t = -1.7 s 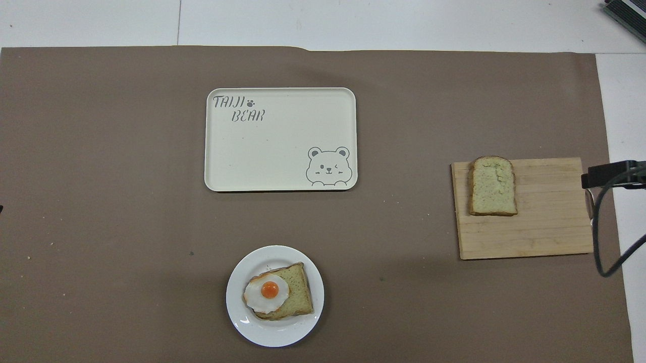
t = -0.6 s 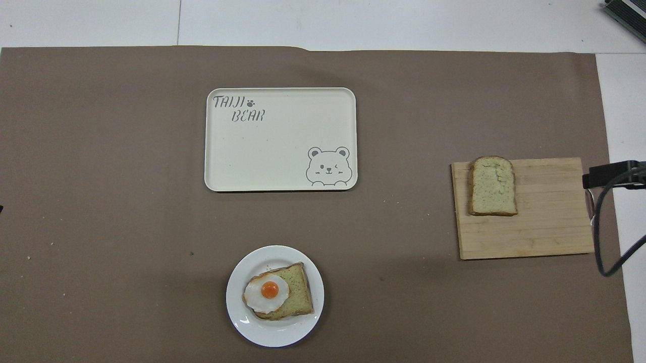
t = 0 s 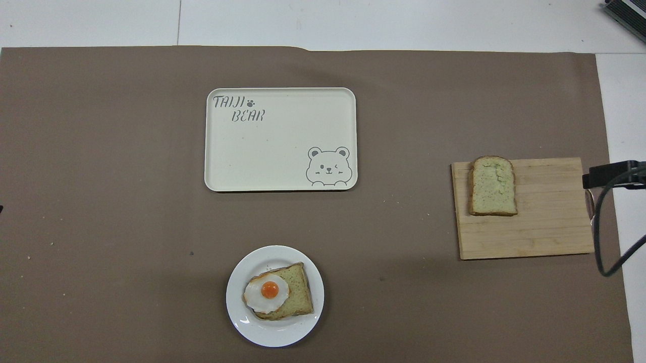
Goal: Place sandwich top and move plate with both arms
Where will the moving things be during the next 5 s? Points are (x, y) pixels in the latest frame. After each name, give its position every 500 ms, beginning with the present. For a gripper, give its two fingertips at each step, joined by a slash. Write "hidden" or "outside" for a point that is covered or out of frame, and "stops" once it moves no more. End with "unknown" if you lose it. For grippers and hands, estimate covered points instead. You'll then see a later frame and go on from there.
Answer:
robot's right gripper: outside/(588, 181) outside/(588, 181) (645, 183)/(588, 182) (645, 183)/(588, 182) (645, 183)/(587, 182) (637, 181)/(579, 183) (623, 176)/(567, 179) (568, 147)/(523, 148) (541, 141)/(502, 141) (529, 160)/(496, 155) (524, 173)/(493, 169)

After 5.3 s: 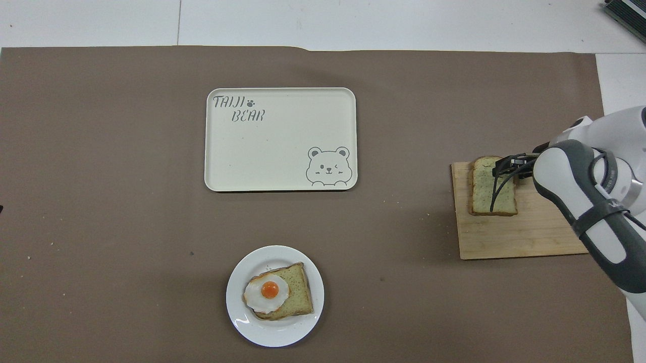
plain bread slice: (493, 187) (492, 185) (492, 184) (490, 187) (461, 203) (419, 221) (363, 241) (314, 261) (279, 281) (268, 282) (268, 279)
robot's right gripper: (520, 174)/(494, 172) (509, 173)/(502, 173) (507, 170)/(504, 170) (511, 169)/(508, 169) (479, 186)/(476, 186) (439, 202)/(436, 202) (384, 222)/(380, 222) (328, 242)/(324, 243) (291, 262)/(287, 263) (288, 270)/(284, 270) (286, 263)/(283, 263)

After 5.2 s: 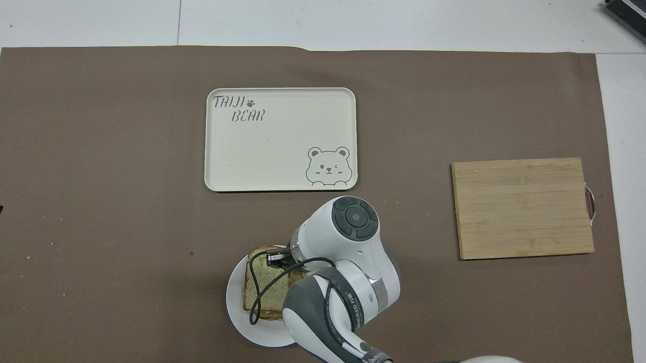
robot's right gripper: (289, 265)/(285, 265) (292, 268)/(288, 269) (298, 266)/(285, 269) (324, 245)/(288, 253) (368, 207)/(330, 212) (408, 177)/(368, 176) (427, 163)/(384, 165) (493, 145)/(447, 144) (581, 161)/(529, 155) (621, 175)/(566, 168) outside/(602, 174)

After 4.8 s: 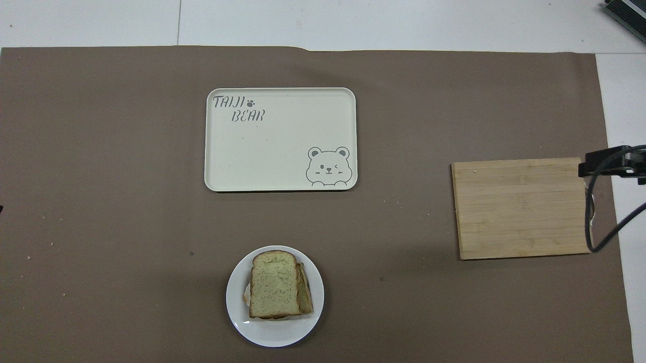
plain bread slice: (275, 285) (275, 285) (275, 285) (275, 285) (275, 285) (275, 285) (275, 285) (276, 285) (281, 285) (263, 241) (261, 158)
round white plate: (275, 296) (275, 296) (275, 296) (275, 296) (275, 296) (275, 296) (275, 296) (276, 296) (281, 296) (261, 254) (260, 171)
toast slice with egg: (282, 292) (282, 292) (282, 292) (282, 292) (282, 292) (282, 292) (282, 292) (283, 292) (287, 292) (267, 249) (266, 165)
fried egg: (266, 292) (266, 292) (266, 292) (266, 292) (266, 292) (266, 292) (266, 292) (267, 292) (271, 292) (251, 251) (249, 170)
robot's left gripper: outside outside (3, 218)/outside (112, 253)/(76, 237) (214, 281)/(187, 271) (231, 295)/(212, 288) (232, 292)/(220, 288) (238, 300)/(230, 298) (238, 299)/(236, 298) (215, 258)/(214, 258) (214, 176)/(213, 177)
robot's right gripper: (639, 177)/(583, 170) outside/(600, 175) (645, 178)/(588, 177) stops

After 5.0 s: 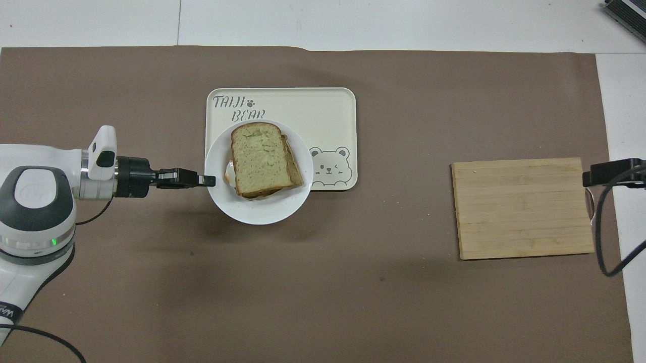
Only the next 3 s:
plain bread slice: (260, 159) (263, 129) (275, 120) stops
round white plate: (259, 172) (261, 142) (273, 131) stops
toast slice with egg: (265, 166) (268, 137) (278, 126) stops
fried egg: (249, 171) (253, 142) (264, 132) stops
robot's left gripper: (214, 179)/(213, 179) (221, 150)/(220, 150) (235, 142)/(234, 142) (240, 135)/(233, 138) (204, 122)/(178, 125) (109, 130)/(67, 118) (31, 181)/outside

